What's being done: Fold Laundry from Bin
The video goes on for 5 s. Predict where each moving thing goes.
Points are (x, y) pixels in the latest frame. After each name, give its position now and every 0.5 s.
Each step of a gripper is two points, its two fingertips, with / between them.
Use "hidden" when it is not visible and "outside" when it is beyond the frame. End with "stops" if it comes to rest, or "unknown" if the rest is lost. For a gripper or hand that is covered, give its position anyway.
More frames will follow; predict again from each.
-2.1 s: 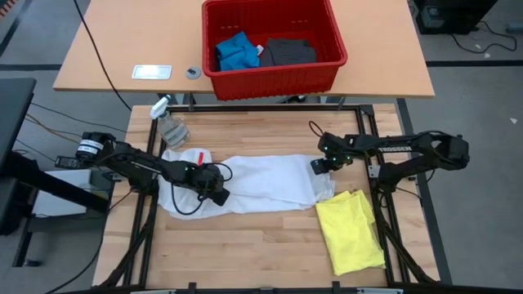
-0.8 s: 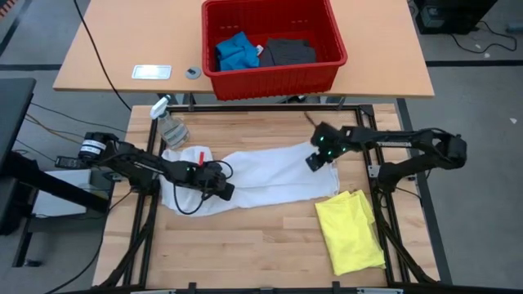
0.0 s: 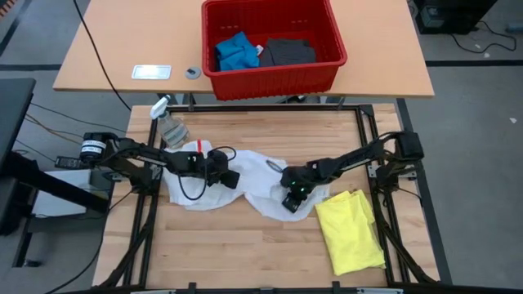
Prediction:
white shirt: (245, 180) (249, 190) (251, 194) (253, 196) (259, 204) (260, 204) (261, 204) (260, 201) (260, 201) (257, 189) (258, 196)
folded yellow garment: (350, 232) (350, 232) (350, 232) (349, 233) (346, 238) (346, 238) (346, 238) (347, 239) (347, 239) (335, 217) (352, 218)
robot's left gripper: (231, 177)/(233, 178) (235, 174)/(237, 175) (231, 188)/(233, 189) (229, 197)/(230, 197) (243, 210)/(244, 211) (221, 206)/(221, 206) (227, 183)/(227, 184) (225, 177)/(226, 179) (222, 177)/(228, 183) (220, 191)/(226, 196) (218, 204)/(224, 208)
robot's right gripper: (289, 205)/(290, 205) (273, 223)/(273, 223) (280, 215)/(280, 215) (297, 216)/(297, 216) (283, 214)/(284, 213) (277, 196)/(277, 196) (282, 199)/(282, 199) (316, 207)/(316, 207) (336, 226)/(336, 226) (322, 202)/(322, 202) (347, 202)/(347, 202)

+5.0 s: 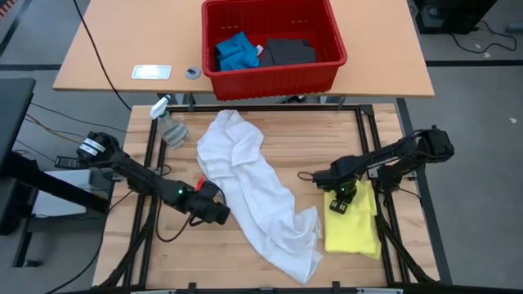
robot's left gripper: (218, 204)/(224, 208) (226, 205)/(232, 209) (234, 199)/(239, 203) (237, 199)/(243, 203) (221, 196)/(227, 200) (220, 171)/(226, 176) (222, 173)/(227, 177) (234, 191)/(238, 197) (248, 223)/(250, 229) (256, 235)/(256, 243) (247, 248)/(247, 258)
robot's right gripper: (347, 202)/(347, 202) (315, 204)/(315, 204) (301, 218)/(301, 218) (308, 246)/(308, 246) (279, 196)/(279, 196) (272, 177)/(272, 177) (268, 170)/(269, 169) (266, 186)/(266, 180) (274, 223)/(271, 217) (267, 227)/(266, 220) (282, 243)/(281, 236)

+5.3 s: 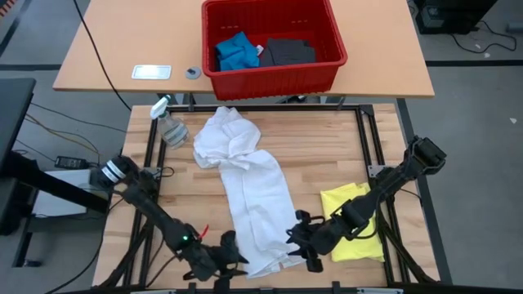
white shirt: (252, 192) (252, 192) (252, 192) (252, 192) (252, 192) (250, 195) (247, 189) (243, 180) (240, 171) stops
robot's left gripper: (248, 262)/(247, 272) (258, 271)/(256, 282) (260, 271)/(258, 282) (251, 262)/(248, 273) (253, 258)/(249, 271) (253, 267)/(253, 268) (248, 267)/(248, 267) (231, 217)/(231, 217) (229, 196)/(231, 198) (219, 191)/(226, 196) (230, 221)/(234, 230)
robot's right gripper: (289, 254)/(287, 243) (289, 255)/(287, 241) (290, 257)/(289, 245) (300, 263)/(295, 250) (301, 264)/(296, 252) (299, 264)/(299, 263) (282, 256)/(282, 256) (264, 200)/(264, 200) (263, 181)/(263, 181) (257, 176)/(258, 171) (258, 206)/(258, 197)

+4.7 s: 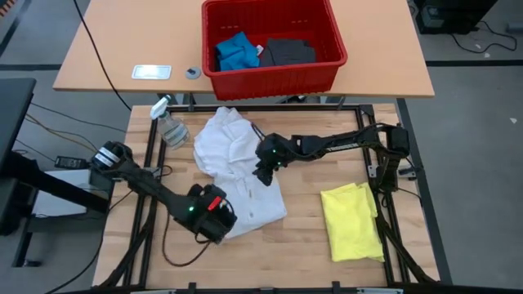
white shirt: (240, 173) (239, 172) (240, 176) (241, 180) (242, 185) (250, 220) stops
robot's left gripper: (219, 196)/(227, 202) (232, 230)/(235, 241) (235, 229)/(238, 241) (235, 232)/(237, 238) (238, 253)/(238, 253) (227, 288)/(227, 288) (218, 274)/(219, 282) (222, 216)/(225, 221) (239, 192)/(242, 196) (233, 193)/(237, 198) (231, 193)/(236, 198)
robot's right gripper: (254, 174)/(257, 167) (268, 226)/(265, 215) (275, 222)/(274, 209) (280, 223)/(278, 211) (283, 233)/(282, 233) (290, 282)/(289, 279) (273, 267)/(276, 260) (262, 193)/(266, 187) (262, 170)/(263, 162) (255, 175)/(255, 169) (241, 159)/(241, 159)

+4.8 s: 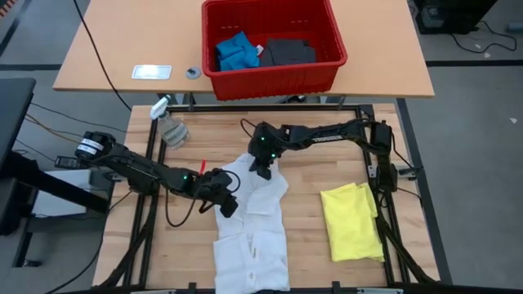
robot's left gripper: (232, 193)/(236, 198) (231, 193)/(236, 198) (238, 191)/(243, 195) (239, 203)/(241, 211) (240, 210)/(241, 210) (236, 216)/(236, 217) (235, 218)/(237, 222) (233, 216)/(237, 220) (230, 205)/(233, 209) (234, 202)/(238, 207) (231, 230)/(232, 238)
robot's right gripper: (251, 172)/(251, 172) (245, 154)/(247, 153) (255, 165)/(260, 160) (254, 161)/(257, 157) (254, 157)/(254, 157) (256, 168)/(257, 167) (260, 165)/(261, 164) (253, 165)/(255, 163) (251, 168)/(251, 167) (245, 183)/(245, 181) (258, 216)/(257, 208)

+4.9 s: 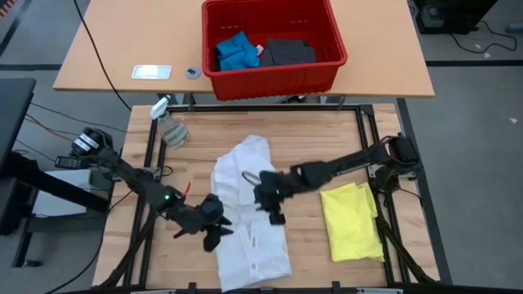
white shirt: (248, 215) (248, 215) (248, 215) (248, 215) (248, 215) (248, 216) (246, 213) (244, 203) (245, 184) (246, 172) (247, 171)
robot's left gripper: (232, 223)/(233, 231) (229, 261)/(228, 271) (234, 280)/outside (233, 276)/outside (232, 279)/outside (232, 280)/(232, 282) (226, 286)/(226, 286) (215, 218)/(215, 218) (214, 173)/(214, 174) (218, 154)/(222, 156) (224, 164)/(232, 167)
robot's right gripper: (257, 209)/(255, 202) (269, 248)/(269, 232) (284, 274)/(282, 256) (282, 282)/(279, 265) (283, 277)/(281, 262) (282, 269)/(282, 268) (281, 274)/(281, 273) (265, 209)/(265, 209) (265, 162)/(265, 162) (269, 149)/(270, 147) (270, 155)/(274, 150)

